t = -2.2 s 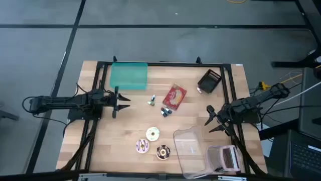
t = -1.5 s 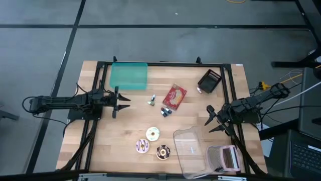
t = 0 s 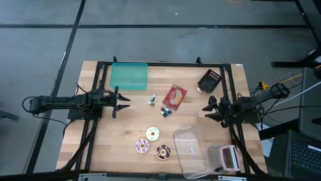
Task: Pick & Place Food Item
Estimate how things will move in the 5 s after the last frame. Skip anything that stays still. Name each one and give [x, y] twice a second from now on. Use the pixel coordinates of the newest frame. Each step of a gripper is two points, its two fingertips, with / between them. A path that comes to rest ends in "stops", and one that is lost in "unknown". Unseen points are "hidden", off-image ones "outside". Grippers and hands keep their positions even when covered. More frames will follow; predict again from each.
robot's left gripper: [131, 101]/[131, 106] [131, 98]/[131, 103] [122, 76]/[122, 78] [113, 71]/[110, 73] [119, 62]/[122, 66] [147, 74]/[148, 78] [166, 81]/[166, 84] [166, 83]/[168, 85] [166, 89]/[168, 91] [168, 96]/[170, 98] [171, 99]/[172, 100]
robot's right gripper: [205, 114]/[202, 109] [211, 87]/[209, 86] [212, 74]/[211, 73] [207, 64]/[211, 63] [195, 63]/[201, 59] [192, 53]/[197, 48] [196, 54]/[201, 48] [191, 56]/[196, 51] [191, 55]/[195, 50] stops

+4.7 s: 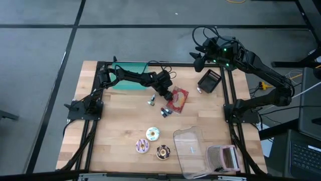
red snack packet: [178, 100] [179, 101] [180, 101] [181, 100] [181, 99] [181, 99] [181, 99] [181, 99] [182, 98] [185, 97] [187, 92]
robot's left gripper: [171, 98]/[173, 99] [171, 100]/[172, 100] [175, 99]/[175, 99] [179, 94]/[179, 94] [179, 83]/[179, 83] [167, 94]/[170, 95] [163, 101]/[167, 102] [166, 102]/[169, 103] [168, 102]/[171, 103] [171, 101]/[171, 101] [180, 94]/[180, 94]

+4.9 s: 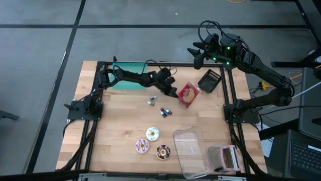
red snack packet: [188, 95] [183, 80] [171, 70] [146, 71] [127, 72] [126, 76] [127, 78] [131, 78] stops
robot's left gripper: [179, 97]/[179, 97] [179, 82]/[179, 82] [159, 76]/[159, 76] [134, 73]/[134, 73] [118, 73]/[118, 73] [117, 74]/[117, 74] [116, 75]/[116, 75] [120, 71]/[120, 72] [119, 69]/[121, 73] [140, 38]/[142, 41] [151, 60]/[154, 66]
robot's right gripper: [188, 49]/[192, 44] [187, 48]/[192, 42] [187, 46]/[192, 40] [187, 46]/[192, 40] [187, 46]/[191, 41] [187, 47]/[191, 42] [187, 47]/[191, 42] [187, 47]/[191, 42] [187, 47]/[191, 41] [185, 44]/[189, 38] [184, 49]/[187, 43]

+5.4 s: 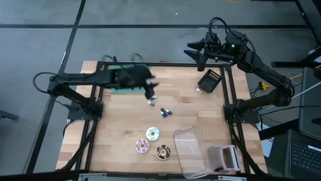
white donut with blue stripes: [152, 134] [152, 134] [152, 134] [152, 133] [152, 133] [157, 121] [162, 84] [160, 46] [165, 45] [168, 44] [169, 43]
robot's left gripper: [156, 79]/[159, 85] [160, 101]/[162, 107] [154, 125]/[154, 132] [148, 128]/[151, 133] [146, 128]/[149, 133] [154, 122]/[155, 122] [160, 82]/[160, 83] [157, 45]/[157, 46] [163, 43]/[163, 43] [166, 44]/[166, 44] [167, 45]/[167, 45]
robot's right gripper: [184, 51]/[186, 45] [184, 55]/[186, 49] [183, 61]/[184, 54] [181, 69]/[182, 62] [181, 70]/[181, 63] [181, 69]/[181, 63] [181, 66]/[182, 61] [174, 59]/[176, 53] [170, 49]/[173, 44] [169, 48]/[172, 44] [171, 46]/[172, 44]

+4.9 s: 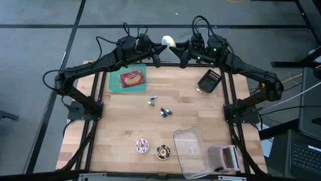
white donut with blue stripes: [169, 43] [170, 41] [185, 35] [204, 56] [205, 70] hidden hidden hidden hidden hidden hidden
robot's left gripper: [167, 45]/[167, 45] [167, 43]/[169, 47] [148, 32]/[152, 36] [146, 33]/[150, 37] [147, 34]/[151, 38] [147, 34]/[151, 39] stops
robot's right gripper: [170, 47]/[172, 44] [173, 42]/[173, 42] [186, 37]/[186, 37] [204, 57]/[204, 57] [205, 72]/[206, 72] [208, 79]/[208, 79] [210, 79]/[210, 79] [211, 80]/[211, 80] [210, 79]/[210, 79] [208, 80]/[212, 79] [208, 81]/[212, 79]

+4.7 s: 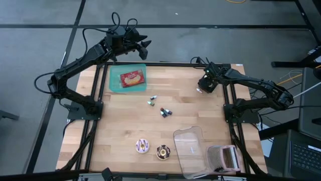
white donut with blue stripes: hidden hidden [207, 84] [207, 84] hidden hidden hidden [210, 86] [212, 87] stops
robot's right gripper: [207, 81]/[212, 79] [206, 82]/[210, 81] [202, 79]/[206, 78] [202, 81]/[206, 80] [204, 85]/[206, 84] [209, 90]/[210, 90] [210, 80]/[210, 80] [208, 85]/[208, 85] [214, 91]/[214, 91] [214, 84]/[214, 84] [187, 81]/[187, 81]

